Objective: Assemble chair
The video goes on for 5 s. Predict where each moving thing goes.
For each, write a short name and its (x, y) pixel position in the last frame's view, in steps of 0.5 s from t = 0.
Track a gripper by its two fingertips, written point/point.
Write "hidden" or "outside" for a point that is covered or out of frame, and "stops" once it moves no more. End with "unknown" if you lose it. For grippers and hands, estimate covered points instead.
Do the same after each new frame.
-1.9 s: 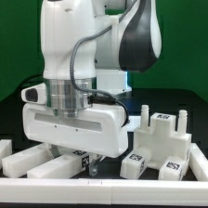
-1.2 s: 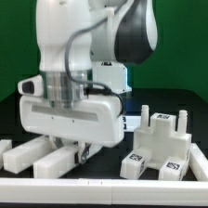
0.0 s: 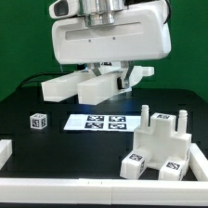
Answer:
white chair backrest with rear legs: (98, 82) (154, 79) (165, 83) (168, 93) (171, 98) (170, 98) (167, 98) (163, 108) (160, 118) (157, 124) (155, 124)
white chair seat with front legs: (158, 149) (158, 149) (158, 149) (158, 149) (158, 149) (158, 149) (158, 149) (156, 150) (153, 151) (151, 151) (149, 151)
gripper: (105, 88)/(120, 88) (164, 86)/(181, 87) (170, 89)/(186, 90) (178, 101)/(194, 102) (180, 106)/(197, 108) (179, 106)/(196, 107) (177, 106)/(194, 107) (173, 113)/(190, 115) (172, 118)/(189, 119) (165, 120)/(201, 122) (164, 120)/(203, 122)

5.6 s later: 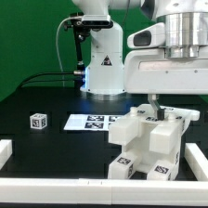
gripper: (165, 119)/(204, 121) (162, 111)/(201, 112) (171, 78)/outside (171, 78)/outside (164, 68)/(198, 67) (158, 85)/(190, 82) (155, 89)/(186, 87) (150, 95)/(179, 93) (146, 111)/(174, 111) (143, 123)/(170, 124) (144, 129)/(170, 130)

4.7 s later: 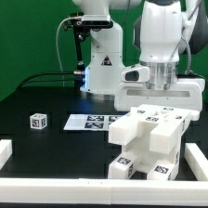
white cube nut with markers: hidden hidden hidden (92, 95) (79, 113) (75, 119) (69, 122) (69, 124) (70, 126) (74, 127) (80, 129)
gripper: (143, 129)/(170, 130) (150, 130)/(163, 130) (129, 106)/(141, 105) (85, 92)/(98, 91) (74, 117)/(85, 116) (71, 121)/(82, 121) (64, 123)/(75, 123) (70, 128)/(82, 128) (64, 128)/(77, 127) (62, 129)/(73, 127) (78, 133)/(85, 129)

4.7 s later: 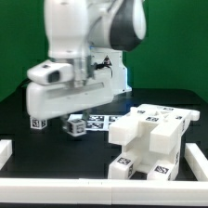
white cube nut with markers: (77, 127) (82, 129) (78, 131) (74, 132) (74, 132) (74, 132) hidden hidden hidden hidden (86, 94)
gripper: (69, 130)/(80, 127) (77, 133)/(83, 129) (68, 134)/(73, 129) (58, 133)/(79, 124) (56, 132)/(84, 127) (60, 130)/(88, 128) (58, 129)/(86, 126) (61, 133)/(89, 135) (58, 132)/(85, 134) (67, 132)/(83, 133) (76, 115)/(88, 116)

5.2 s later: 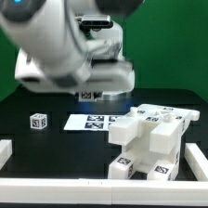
white cube nut with markers: (86, 94) (101, 84) (112, 77) (131, 78) (167, 81) (175, 92) (178, 99) (173, 102) (173, 104) (175, 107) (174, 109)
gripper: (81, 97)/(94, 97) (80, 97)/(93, 96) (105, 79)/(120, 78) (113, 79)/(129, 78) (154, 85)/(171, 84) (174, 97)/(191, 97) (164, 102)/(181, 102) (163, 104)/(180, 104) (165, 107)/(182, 107) (166, 111)/(182, 110) (167, 112)/(183, 111)

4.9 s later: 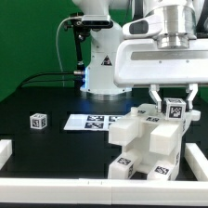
white chair backrest with rear legs: (153, 124) (153, 125) (153, 125) (153, 125) (153, 125) (155, 125) (158, 125) (164, 124) (167, 124) stops
white chair seat with front legs: (147, 151) (147, 151) (147, 151) (147, 151) (147, 151) (149, 151) (152, 151) (157, 150) (160, 150) stops
white cube nut with markers: (175, 109) (172, 110) (172, 110) (172, 110) (173, 110) (176, 109) (176, 109) (182, 109) (186, 110) stops
gripper: (167, 112)/(183, 111) (160, 112)/(190, 111) (155, 112)/(194, 111) (153, 107)/(193, 105) (156, 112)/(196, 111) (168, 111)/(185, 112) (171, 111)/(186, 113) (183, 110)/(191, 114) (179, 107)/(206, 112) (172, 110)/outside (174, 110)/(202, 108)

